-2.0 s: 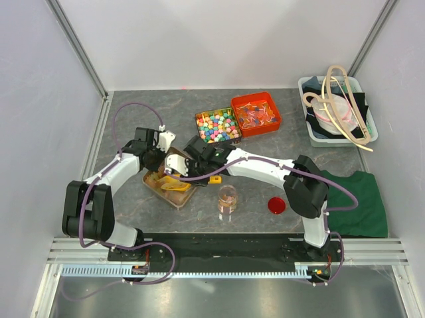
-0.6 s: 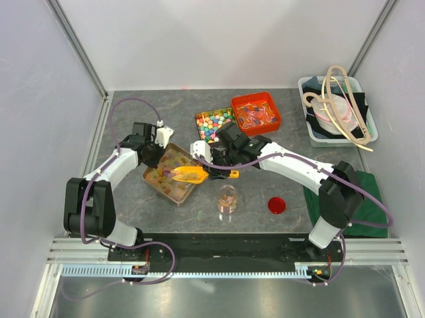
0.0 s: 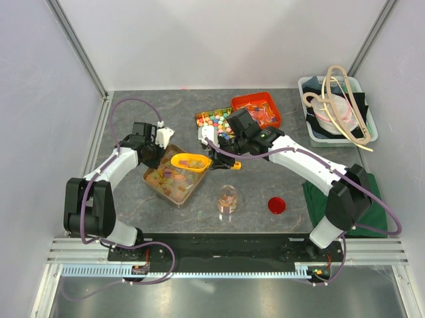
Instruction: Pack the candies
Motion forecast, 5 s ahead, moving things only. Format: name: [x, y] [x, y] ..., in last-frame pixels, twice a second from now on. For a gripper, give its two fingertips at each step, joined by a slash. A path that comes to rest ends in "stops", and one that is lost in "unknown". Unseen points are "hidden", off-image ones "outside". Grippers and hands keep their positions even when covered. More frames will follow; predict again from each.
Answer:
yellow plastic scoop: [200, 163] [210, 161] [231, 166] [248, 180] [257, 186] [256, 186] [253, 187] [252, 189] hidden hidden hidden
robot's right gripper: [210, 168]/[210, 162] [220, 165]/[220, 159] [240, 169]/[240, 162] [258, 183]/[258, 176] [270, 188]/[270, 181] [268, 186]/[268, 180] [268, 188]/[267, 181] [268, 186]/[267, 180] [267, 185]/[266, 179] [265, 184]/[262, 178] [263, 180]/[261, 174]

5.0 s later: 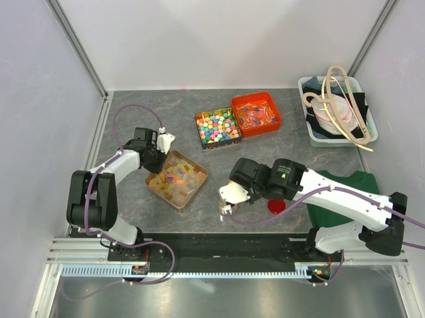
yellow plastic scoop: hidden [242, 175] hidden [220, 143] [212, 142] [204, 144] [201, 145] [201, 143] stops
robot's left gripper: [161, 169]/[161, 169] [162, 170]/[162, 170] [162, 168]/[165, 170] [151, 144]/[167, 153] [172, 130]/[182, 139] [182, 132]/[188, 137] [185, 134]/[188, 137] [187, 136]/[187, 136] stops
robot's right gripper: [264, 181]/[261, 175] [258, 169]/[256, 162] [248, 149]/[247, 143] [232, 146]/[234, 140] [219, 147]/[221, 142] [210, 148]/[212, 142] [208, 148]/[210, 143] [210, 147]/[212, 141] stops

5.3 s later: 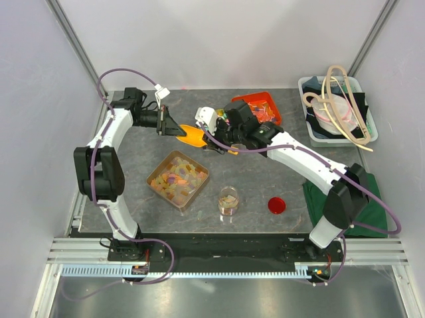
yellow plastic scoop: [203, 139] [203, 138] [203, 138] [205, 145] [207, 152] hidden hidden hidden hidden hidden [185, 169]
robot's left gripper: [186, 134]/[186, 134] [187, 133]/[187, 133] [186, 133]/[186, 134] [164, 130]/[169, 131] [156, 145]/[167, 150] [160, 153]/[169, 159] [164, 157]/[172, 163] [163, 149]/[171, 156] [163, 154]/[170, 159] [169, 156]/[169, 156] [167, 150]/[167, 150]
robot's right gripper: [208, 147]/[211, 137] [207, 145]/[210, 137] [207, 144]/[209, 138] [215, 144]/[217, 138] [217, 150]/[218, 143] [215, 156]/[215, 149] [214, 161]/[214, 154] [214, 162]/[214, 155] [213, 163]/[213, 156] [214, 167]/[213, 160] [208, 161]/[205, 155]

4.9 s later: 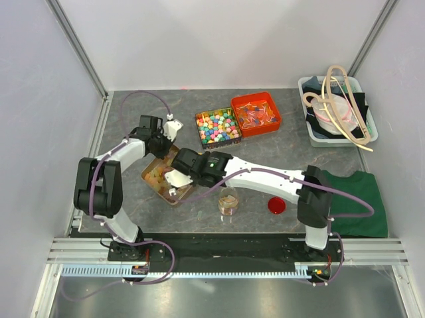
yellow plastic scoop: [185, 169] [186, 170] [186, 172] [186, 173] [188, 174] [184, 177] [181, 181] [184, 183] [185, 185] [184, 181] [185, 176]
gold tin of gummy candies: [171, 175] [171, 172] [171, 169] [171, 170] [170, 171] [170, 174] [169, 177] [167, 183] [165, 188] [165, 185] [166, 181]
robot's left gripper: [168, 153]/[168, 153] [167, 150]/[167, 150] [165, 146]/[165, 146] [165, 146]/[165, 146] [165, 150]/[165, 150] [166, 153]/[166, 153] [161, 156]/[161, 156] [159, 162]/[159, 162] [156, 164]/[156, 164] [154, 164]/[154, 164] [157, 158]/[157, 158]
robot's right gripper: [210, 162]/[207, 156] [202, 161]/[198, 156] [198, 167]/[193, 163] [199, 158]/[194, 154] [202, 162]/[196, 159] [197, 170]/[192, 168] [194, 172]/[189, 169] [202, 179]/[198, 175] [199, 183]/[195, 179] [196, 182]/[193, 177] [201, 171]/[197, 166]

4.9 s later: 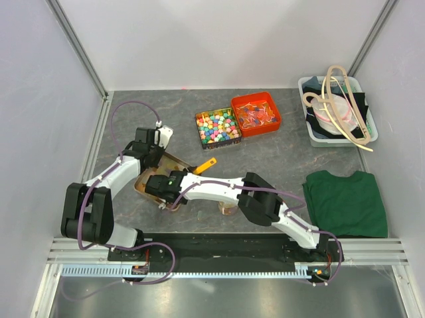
yellow plastic scoop: [184, 177] [181, 170] [181, 170] [188, 165] [199, 158] hidden hidden hidden hidden hidden hidden
gold tin of gummy candies: [165, 182] [172, 182] [171, 182] [173, 181] [175, 180] stops
robot's left gripper: [156, 159]/[156, 159] [163, 160]/[163, 160] [161, 161]/[161, 161] [160, 162]/[160, 162] [162, 156]/[169, 159] [162, 134]/[172, 138] [176, 137]/[181, 140] [180, 140]/[182, 142] [182, 142]/[185, 144] stops
robot's right gripper: [200, 172]/[196, 167] [194, 165]/[190, 161] [193, 166]/[189, 162] [209, 163]/[205, 158] [210, 160]/[208, 154] [221, 155]/[221, 149] [218, 151]/[219, 145] [216, 146]/[217, 140] [209, 141]/[210, 135] [209, 146]/[210, 141] [207, 148]/[208, 142]

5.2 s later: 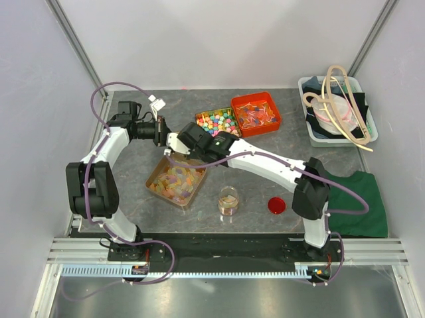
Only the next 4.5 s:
yellow plastic scoop: hidden [196, 146] [195, 146] [195, 146] [204, 153] hidden hidden hidden hidden [189, 167]
robot's left gripper: [183, 143]/[183, 143] [184, 144]/[184, 144] [184, 145]/[184, 145] [183, 144]/[184, 145] [167, 142]/[174, 145] [159, 153]/[167, 156] [162, 159]/[168, 163] [164, 161]/[167, 163] [167, 162]/[167, 162] [163, 154]/[163, 154]
robot's right gripper: [208, 149]/[209, 142] [216, 154]/[218, 146] [213, 154]/[214, 147] [212, 154]/[214, 148] [223, 155]/[224, 149] [216, 164]/[215, 158] [215, 167]/[213, 161] [216, 167]/[214, 161] [213, 162]/[209, 158] [208, 156]/[204, 152]

